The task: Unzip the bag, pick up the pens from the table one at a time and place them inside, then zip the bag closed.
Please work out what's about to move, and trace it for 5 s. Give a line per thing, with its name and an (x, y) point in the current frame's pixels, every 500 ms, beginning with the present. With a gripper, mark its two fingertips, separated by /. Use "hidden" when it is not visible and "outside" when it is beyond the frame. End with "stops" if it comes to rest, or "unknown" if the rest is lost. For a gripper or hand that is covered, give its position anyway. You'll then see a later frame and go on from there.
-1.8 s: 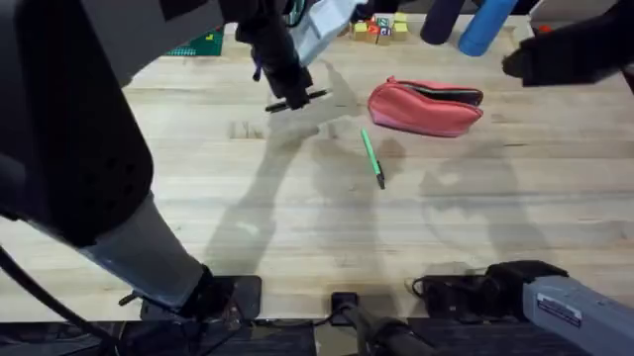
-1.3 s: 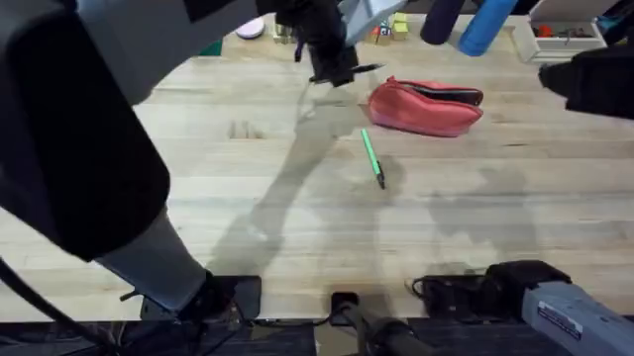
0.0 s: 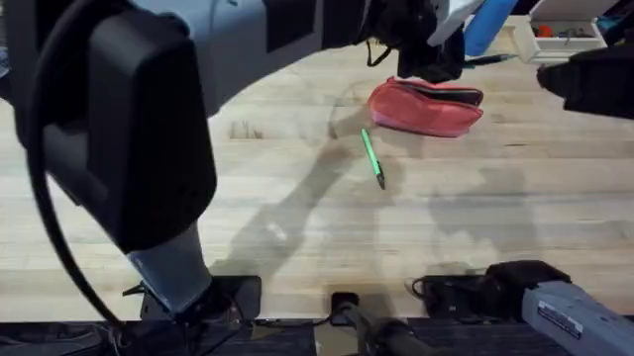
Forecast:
black pen: (472, 63) (455, 77) (438, 90) (427, 98) stops
robot's left gripper: (466, 63)/(466, 63) (470, 80)/(470, 81) (456, 91)/(456, 91) (426, 100)/(426, 100) (419, 80)/(421, 114) (417, 75)/(420, 117) (415, 77)/(418, 118) (393, 66)/(400, 110) (387, 53)/(395, 102) (362, 84)/(372, 133) (359, 90)/(380, 133)

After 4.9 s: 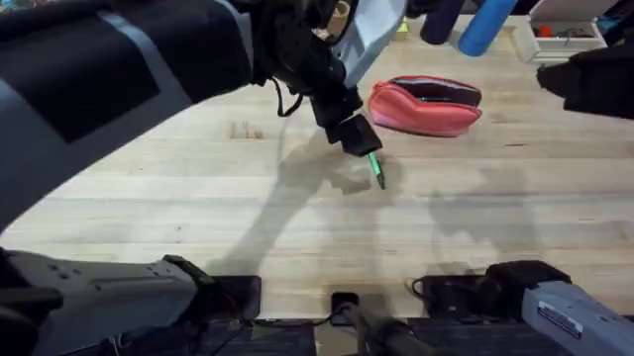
green pen: (372, 158) (372, 158) (372, 158) (372, 158) (372, 158) (372, 158) (372, 158) (372, 158) (372, 158) (367, 158) (361, 151)
robot's left gripper: (358, 91)/(374, 136) (362, 105)/(405, 119) (366, 108)/(417, 103) (344, 121)/(397, 118) (340, 130)/(387, 127) (348, 144)/(393, 146) (343, 147)/(386, 150) (343, 146)/(385, 149) (343, 148)/(385, 153) (356, 149)/(371, 151) (366, 149)/(366, 149)

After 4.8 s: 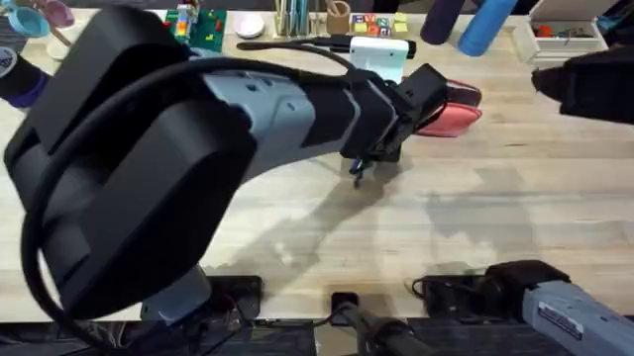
green pen: (364, 157) (356, 142) (356, 94) (393, 42) (440, 34) (478, 45) (468, 70) (441, 90) (420, 93) (418, 97) (416, 101)
robot's left gripper: (366, 149)/(366, 149) (362, 150)/(362, 150) (355, 92)/(355, 92) (391, 34)/(391, 34) (458, 35)/(458, 35) (497, 39)/(497, 39) (478, 68)/(478, 68) (457, 87)/(457, 87) (421, 92)/(421, 92) (419, 74)/(427, 112) (418, 73)/(426, 110)

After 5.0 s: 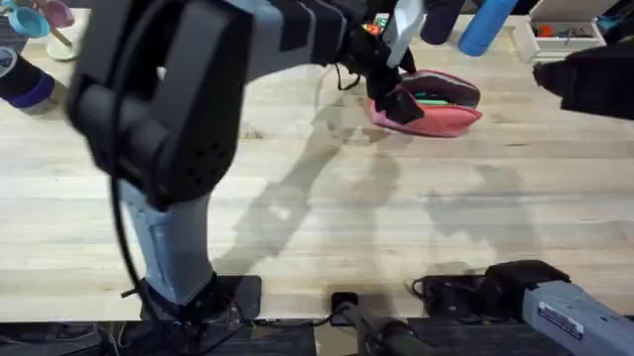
robot's left gripper: (418, 73)/(426, 110) (385, 34)/(399, 73) (369, 17)/(382, 62) (330, 19)/(343, 58) (331, 21)/(343, 60) (338, 22)/(344, 69) (342, 55)/(343, 94) stops
robot's right gripper: (543, 60)/(628, 19) (543, 60)/(628, 18) (524, 58)/(601, 22) (510, 58)/(581, 26) (511, 44)/(585, 10) (512, 38)/(587, 4) (513, 29)/outside (501, 28)/outside (401, 43)/(444, 4) (381, 59)/(414, 23) (376, 67)/(407, 34)

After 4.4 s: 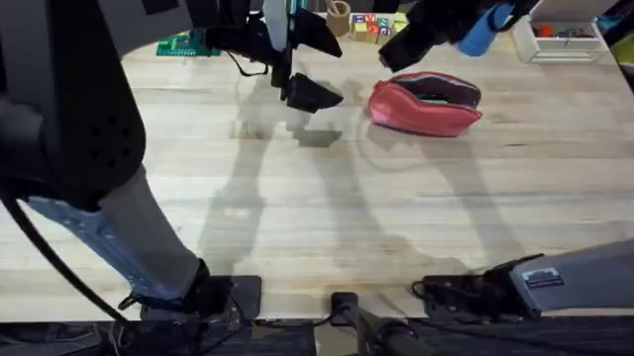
robot's right gripper: (385, 53)/(420, 16) (376, 67)/(407, 34) (370, 74)/(399, 44) (363, 91)/(389, 65) (362, 96)/(385, 69) (366, 97)/(383, 76) (370, 94)/(382, 78) (372, 88)/(377, 82) (373, 84)/(373, 83) (373, 83)/(373, 83) (380, 66)/(381, 66)

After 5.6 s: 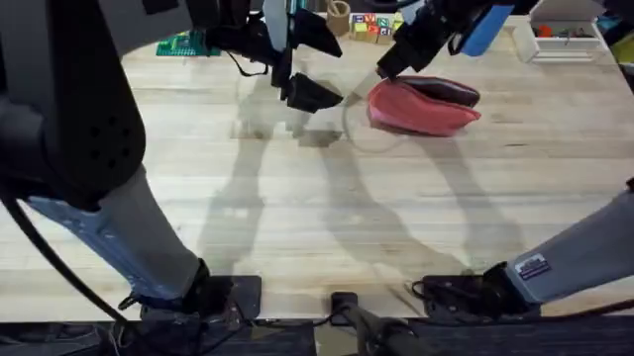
robot's left gripper: (342, 55)/(343, 95) (342, 55)/(343, 95) (342, 55)/(343, 95) (345, 54)/(345, 95) (365, 76)/(364, 111) (394, 70)/(394, 105) (392, 87)/(392, 87) (391, 87)/(391, 87) (394, 89)/(394, 89) stops
robot's right gripper: (383, 69)/(383, 69) (382, 68)/(382, 67) (382, 67)/(382, 67) (382, 67)/(382, 66) (381, 63)/(381, 63) (381, 63)/(381, 63) (381, 65)/(381, 65) (383, 67)/(384, 67) (399, 71)/(399, 71) (421, 72)/(421, 72) (452, 83)/(452, 83)

